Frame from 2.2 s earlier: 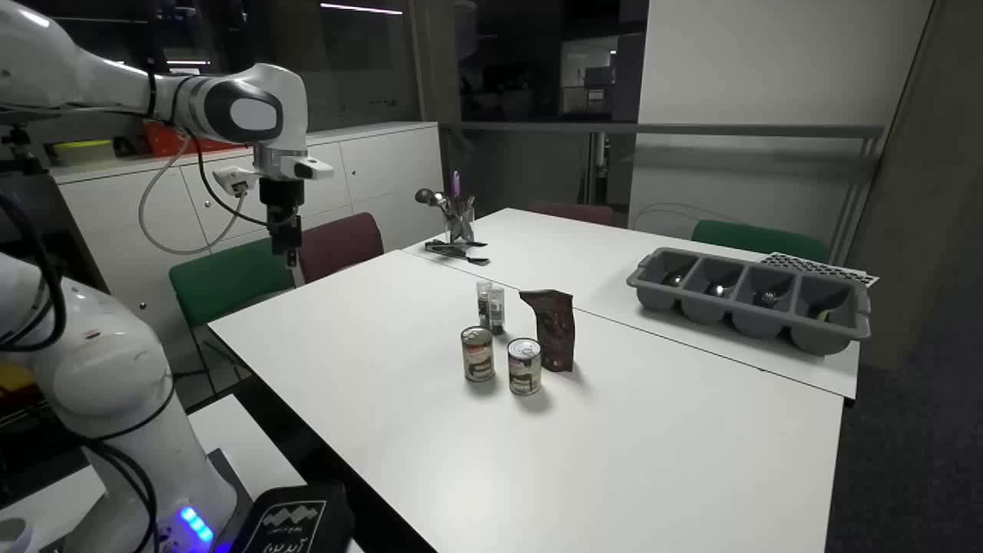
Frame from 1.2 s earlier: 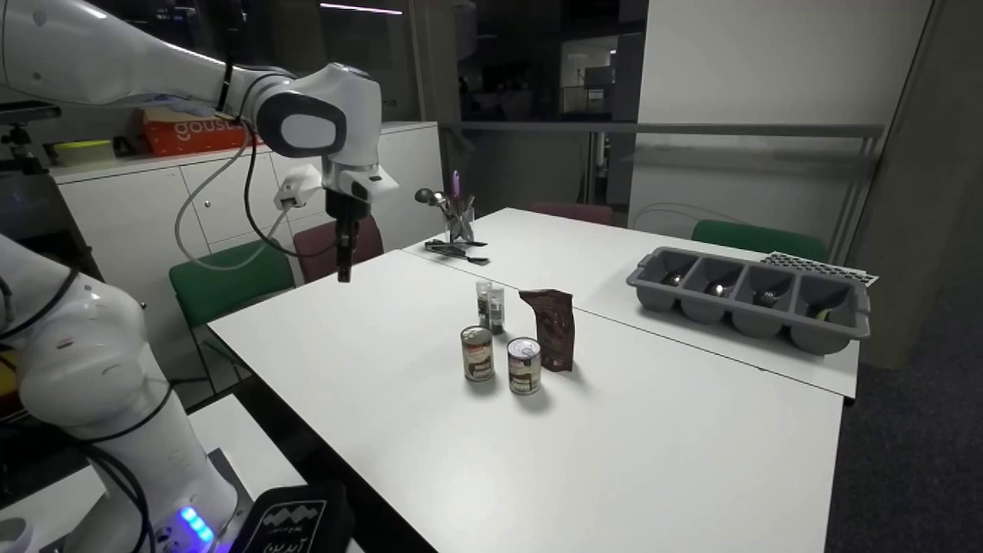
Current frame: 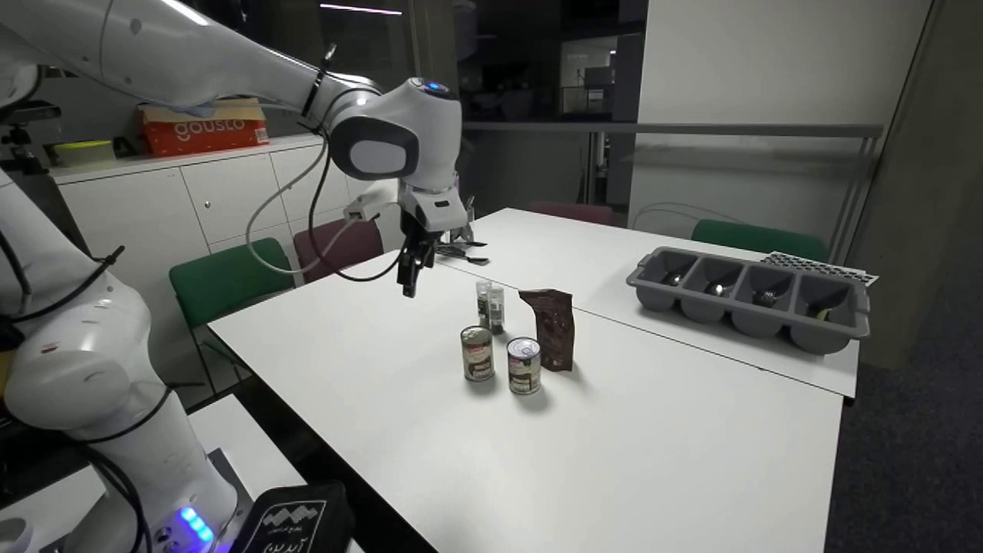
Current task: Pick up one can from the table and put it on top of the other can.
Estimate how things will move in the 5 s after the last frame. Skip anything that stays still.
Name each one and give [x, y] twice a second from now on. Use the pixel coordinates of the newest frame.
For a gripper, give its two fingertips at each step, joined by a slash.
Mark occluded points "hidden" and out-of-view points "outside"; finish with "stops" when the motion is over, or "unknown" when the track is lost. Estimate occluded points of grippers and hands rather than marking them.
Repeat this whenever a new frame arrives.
gripper: [411, 297]/[429, 269] [437, 306]/[462, 281] [445, 304]/[472, 280] [492, 311]/[522, 293] [509, 330]/[539, 316] [512, 336]/[540, 325] [508, 343]/[536, 332] [507, 350]/[536, 340] [508, 352]/[537, 341] [515, 345]/[544, 333] [514, 343]/[542, 332]

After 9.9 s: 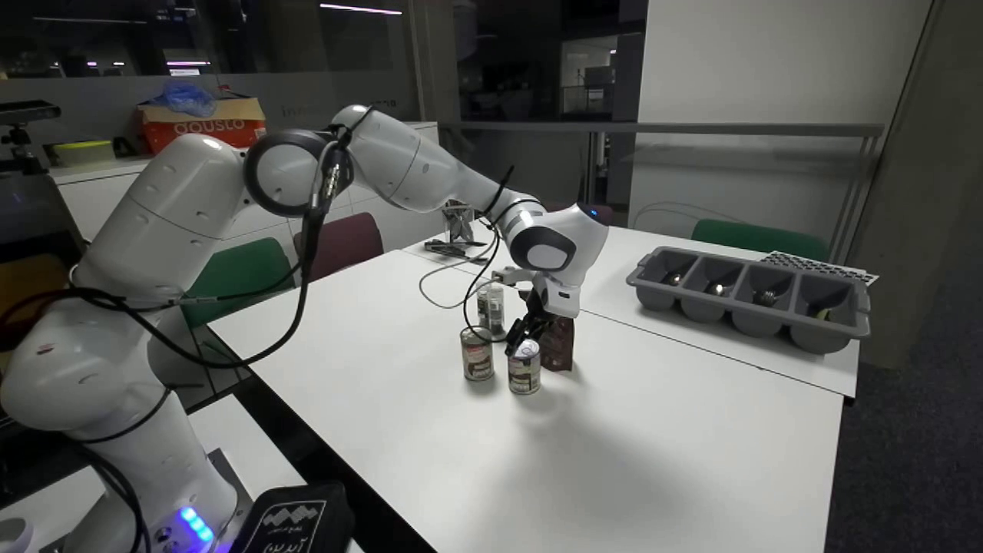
tin can with silver lid: [524, 366] [524, 363] [521, 361] [519, 359] [518, 359] [518, 359] [518, 358] [516, 359] [511, 362] [508, 366] [500, 365]
gripper: [510, 357]/[533, 345] [516, 374]/[538, 361] [527, 380]/[540, 372] [524, 376]/[545, 363] [522, 370]/[543, 357] [515, 369]/[536, 356] [512, 369]/[533, 356] [506, 365]/[527, 351] [501, 367]/[520, 354] [499, 372]/[520, 358] [486, 371]/[508, 356]

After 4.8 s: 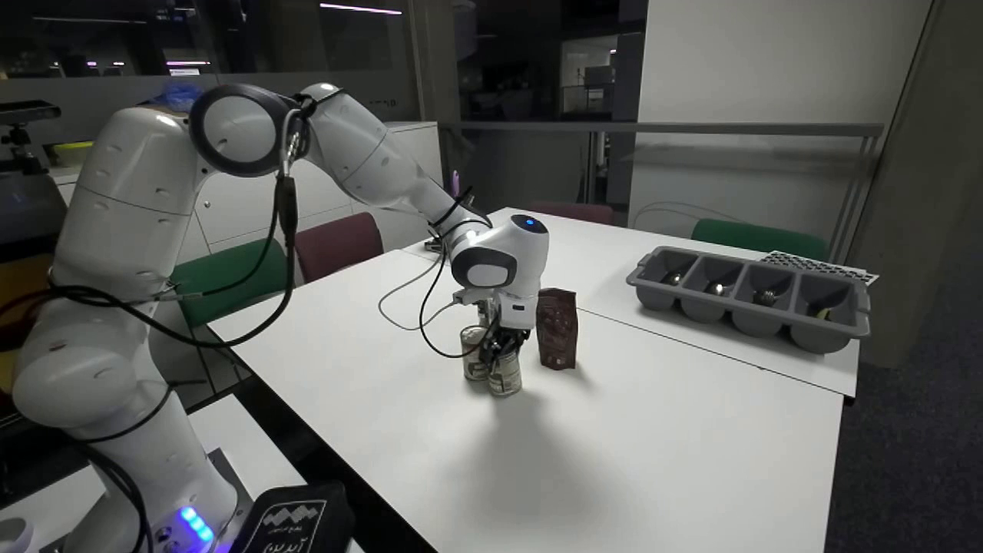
tin can with silver lid: [504, 367] [495, 361] [488, 352] [479, 340] [462, 320] [453, 309] [457, 306] [471, 307] [481, 305] stops
gripper: [491, 373]/[513, 358] [481, 367]/[504, 352] [475, 358]/[498, 341] [467, 350]/[489, 333] [451, 326]/[472, 309] [445, 316]/[459, 298] [452, 314]/[462, 298] [470, 313]/[476, 299] [481, 312]/[484, 299] [486, 315]/[487, 303] [487, 317]/[488, 305]

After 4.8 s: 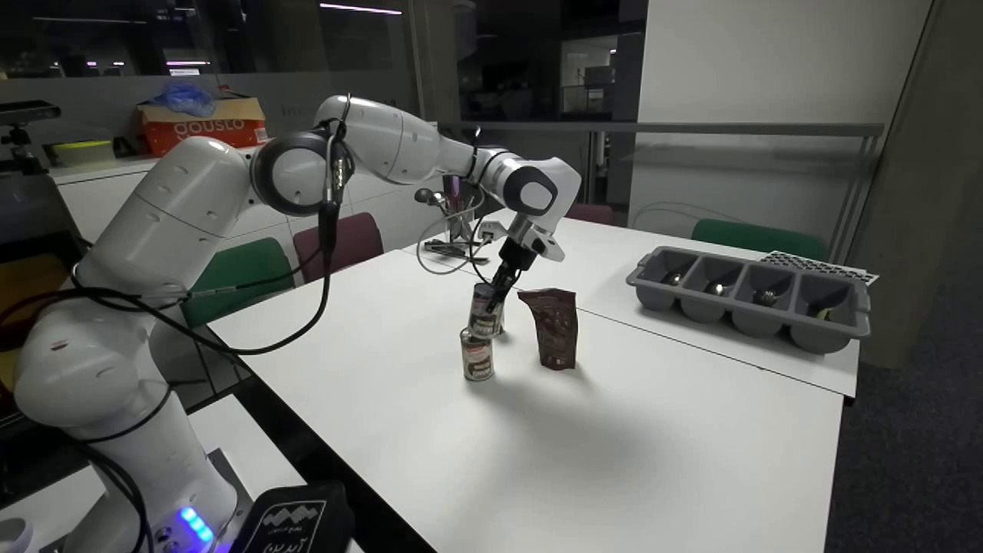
tin can with silver lid: [485, 310] [485, 311] [485, 312] [482, 312] [482, 312] [480, 313] [473, 316] [466, 318] [458, 321] [451, 323] [445, 324]
tin can with red-marked label: [478, 353] [478, 353] [477, 354] [476, 355] [476, 355] [475, 356] [470, 359] [464, 361] [458, 363] stops
gripper: [487, 316]/[488, 304] [487, 317]/[488, 305] [486, 316]/[488, 305] [483, 316]/[485, 306] [482, 317]/[485, 306] [480, 319]/[484, 307] [472, 322]/[478, 309] [462, 325]/[470, 311] [454, 327]/[463, 313] [448, 328]/[458, 314] [440, 329]/[452, 315]

